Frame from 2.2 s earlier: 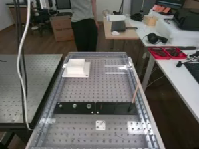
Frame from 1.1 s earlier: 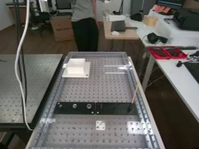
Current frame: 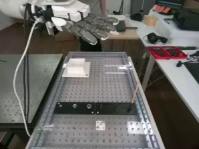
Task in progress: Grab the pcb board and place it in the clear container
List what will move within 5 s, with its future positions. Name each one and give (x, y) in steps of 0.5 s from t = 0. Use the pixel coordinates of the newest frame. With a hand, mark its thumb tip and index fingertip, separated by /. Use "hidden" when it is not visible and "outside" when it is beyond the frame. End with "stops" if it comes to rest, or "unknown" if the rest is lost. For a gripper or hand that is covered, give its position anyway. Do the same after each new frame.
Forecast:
white and grey robot hand: (97, 22)/(118, 23) (98, 43)/(114, 51) (98, 57)/(107, 71) (98, 67)/(102, 82) (97, 76)/(100, 89) (99, 84)/(101, 94) (101, 92)/(102, 100) (101, 94)/(102, 102) (101, 96)/(102, 104) (101, 98)/(102, 106) (102, 99)/(102, 108)
human hand, black glove on the left: outside (95, 1)/(98, 3) (95, 2)/(98, 6) (96, 5)/(98, 9) (96, 8)/(98, 13) (97, 10)/(99, 15) (99, 11)/(100, 16) (99, 12)/(100, 17) (100, 13)/(101, 18) stops
human hand, bare on the right: outside (103, 21)/(104, 25) (103, 20)/(103, 25) (101, 20)/(102, 25) (100, 20)/(100, 26) (99, 20)/(100, 26) (99, 20)/(99, 26) (100, 20)/(99, 26) (100, 20)/(99, 26) (100, 21)/(101, 26) (101, 22)/(104, 27)

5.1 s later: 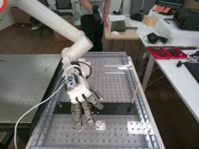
white and grey robot hand: (102, 99)/(102, 108) (102, 100)/(101, 110) (101, 101)/(101, 111) (102, 101)/(102, 111) (103, 102)/(102, 110) (103, 102)/(102, 110) (103, 103)/(103, 109) (103, 102)/(103, 108) (105, 97)/(104, 103) (112, 81)/(111, 86) (118, 66)/(118, 70)
human hand, black glove on the left: (100, 15)/(101, 20) (101, 15)/(102, 20) (101, 15)/(102, 21) (101, 15)/(102, 21) (101, 15)/(103, 21) (102, 15)/(103, 21) (102, 15)/(103, 20) (102, 15)/(103, 19) (102, 11)/(103, 15) (103, 6)/(104, 10) (104, 2)/(106, 5)

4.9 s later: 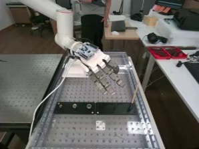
white and grey robot hand: (117, 68)/(116, 73) (124, 56)/(126, 61) (122, 53)/(124, 56) (121, 56)/(123, 59) (119, 60)/(122, 62) (118, 61)/(122, 63) (120, 58)/(128, 58) (120, 40)/(129, 39) (118, 33)/(127, 31) (115, 29)/(125, 27) (114, 27)/(124, 24)
human hand, black glove on the left: (104, 2)/(105, 5) (104, 2)/(106, 5) (105, 3)/(107, 6) (104, 5)/(107, 8) (104, 6)/(106, 9) (103, 6)/(106, 10) (102, 1)/(105, 3) outside outside outside outside
human hand, bare on the right: (102, 21)/(106, 27) (102, 21)/(106, 27) (102, 21)/(106, 27) (102, 21)/(106, 27) (102, 21)/(106, 27) (102, 21)/(106, 27) (109, 23)/(114, 24) (112, 25)/(117, 26) (111, 24)/(117, 26) (110, 24)/(116, 26) (109, 24)/(116, 26)

